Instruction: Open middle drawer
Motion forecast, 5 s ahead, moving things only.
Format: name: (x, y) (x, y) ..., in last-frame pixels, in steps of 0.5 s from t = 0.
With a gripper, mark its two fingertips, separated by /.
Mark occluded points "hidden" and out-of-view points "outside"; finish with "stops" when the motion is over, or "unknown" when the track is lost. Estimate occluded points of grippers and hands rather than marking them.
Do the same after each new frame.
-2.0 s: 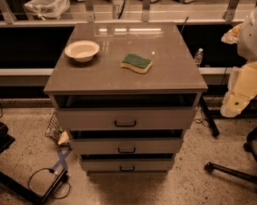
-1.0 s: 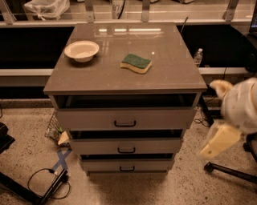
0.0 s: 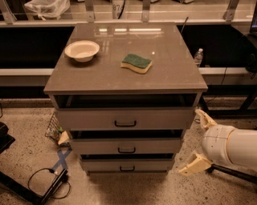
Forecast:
robot gripper: (196, 111)/(179, 172) (184, 119)/(166, 178) (172, 129)/(155, 183) (162, 138)/(146, 184) (155, 137)/(141, 181) (153, 133)/(139, 175) (151, 130)/(138, 169) (151, 129)/(139, 166) (150, 130)/(139, 165) (149, 132)/(137, 164) (147, 133)/(138, 160)

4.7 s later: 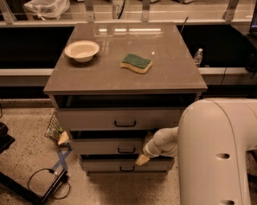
grey drawer with black handle: (126, 144) (126, 144) (126, 145) (126, 146) (126, 147) (126, 147) (126, 148) (126, 149) stops
robot gripper: (149, 132)/(137, 163) (148, 133)/(138, 161) (149, 133)/(138, 164) (147, 137)/(140, 158) (147, 139)/(143, 153) (147, 140)/(143, 154) (147, 142)/(143, 156) (147, 144)/(143, 157) (147, 146)/(144, 157) (147, 148)/(144, 159) (147, 149)/(144, 160)

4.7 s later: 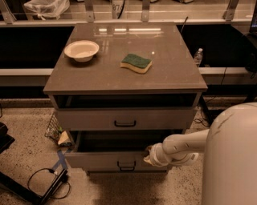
robot gripper: (147, 148)/(144, 159) (147, 149)/(144, 160) (147, 149)/(144, 160) (147, 151)/(144, 161) (147, 153)/(144, 163) (147, 154)/(145, 164) (147, 156)/(145, 166) (146, 158)/(145, 168) stops

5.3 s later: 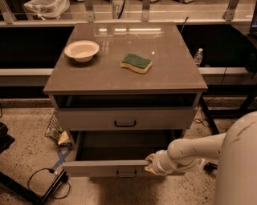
grey drawer with black handle: (125, 155) (125, 155) (125, 155) (125, 155) (125, 155) (125, 157) (125, 160) stops
robot gripper: (146, 159)/(145, 168) (146, 159)/(145, 171) (147, 159)/(144, 179) (152, 149)/(145, 188) (151, 153)/(144, 183) (149, 162)/(145, 181) (148, 170)/(147, 179) (147, 171)/(146, 180) (147, 171)/(146, 181) (148, 169)/(146, 184) (151, 162)/(146, 196)

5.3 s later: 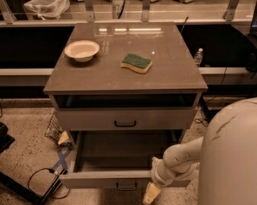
robot gripper: (153, 158)/(146, 203) (154, 159)/(149, 189) (155, 161)/(151, 175) (154, 157)/(152, 161) (154, 149)/(152, 153) (157, 147)/(155, 151) (160, 149)/(158, 153) (161, 151)/(159, 155) (159, 159)/(157, 162) (156, 167)/(154, 170) (155, 173)/(153, 178)

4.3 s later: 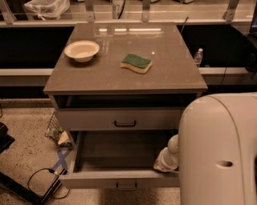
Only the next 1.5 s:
grey drawer with black handle: (125, 161) (126, 164) (126, 168) (126, 169)
robot gripper: (156, 165)/(154, 168) (155, 171)/(153, 175) (155, 178)/(153, 183) (155, 179)/(153, 184)

